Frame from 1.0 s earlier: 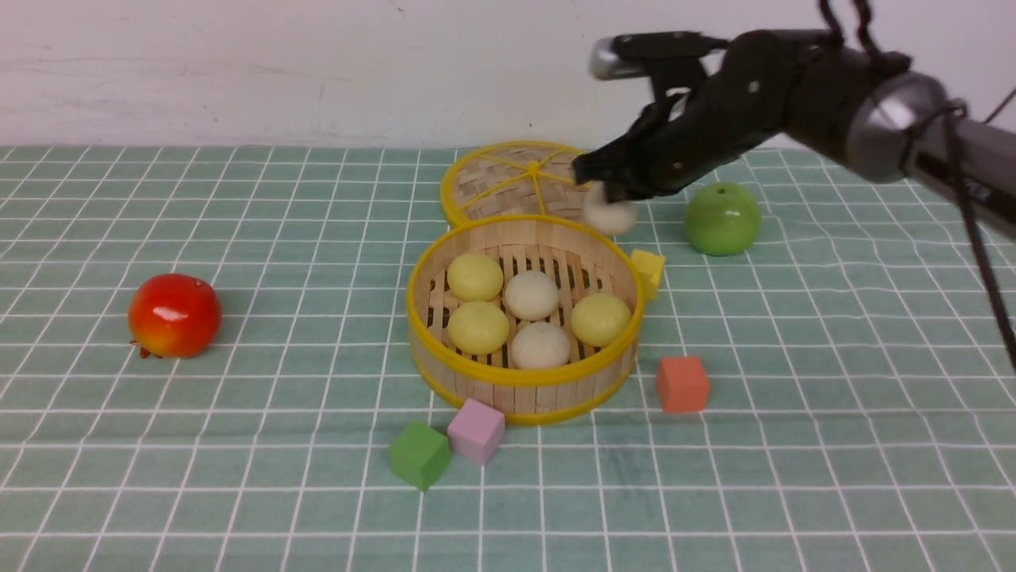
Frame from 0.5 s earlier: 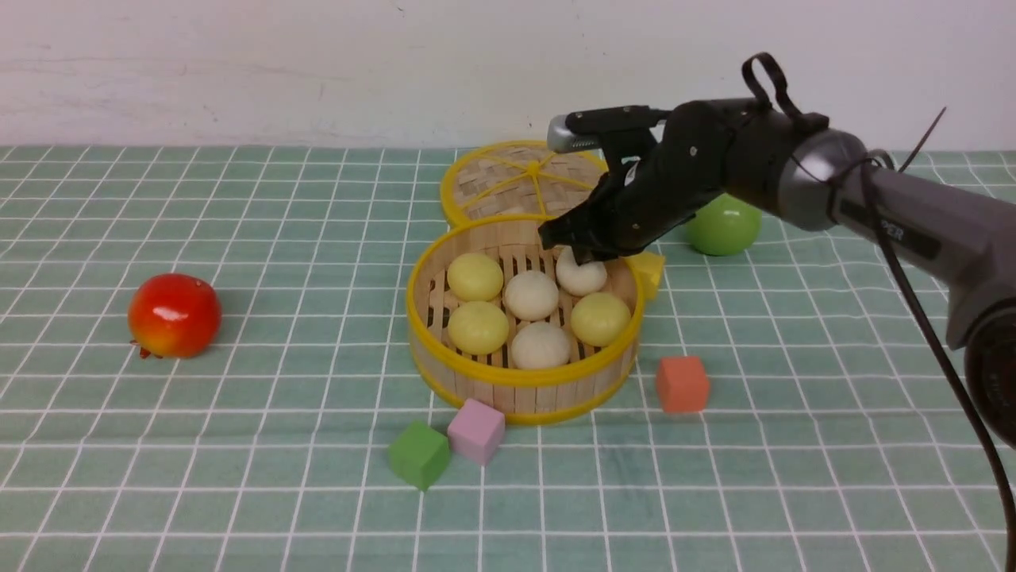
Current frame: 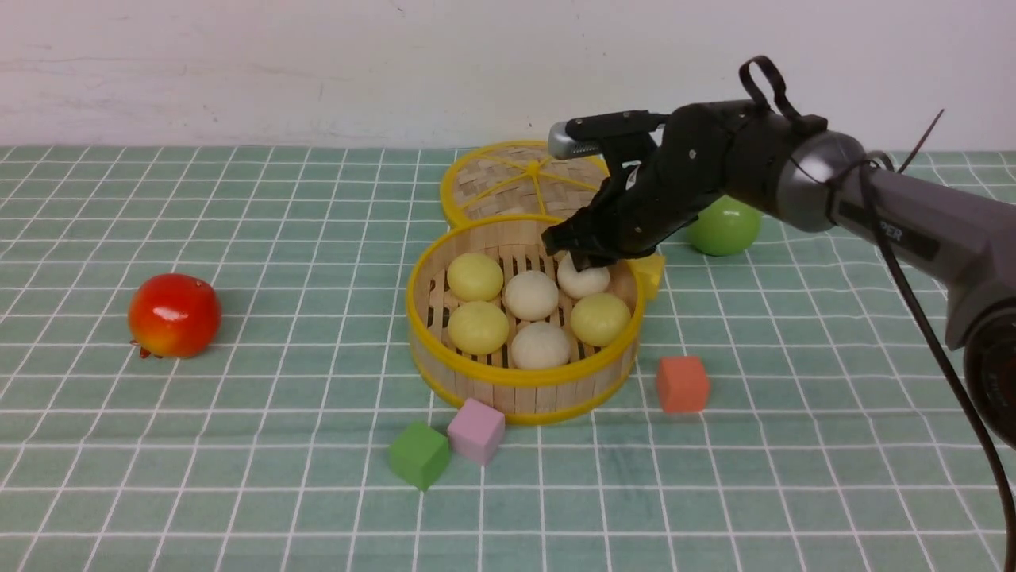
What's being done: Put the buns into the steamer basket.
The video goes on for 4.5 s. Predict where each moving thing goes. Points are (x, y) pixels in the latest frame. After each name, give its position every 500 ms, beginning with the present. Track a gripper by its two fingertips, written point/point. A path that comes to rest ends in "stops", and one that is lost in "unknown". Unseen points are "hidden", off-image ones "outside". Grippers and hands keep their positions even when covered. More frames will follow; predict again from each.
robot's right gripper: (576, 257)/(595, 253) (592, 210)/(628, 203) (690, 136)/(693, 135) (854, 316)/(854, 316) (954, 385)/(955, 385) outside outside outside stops

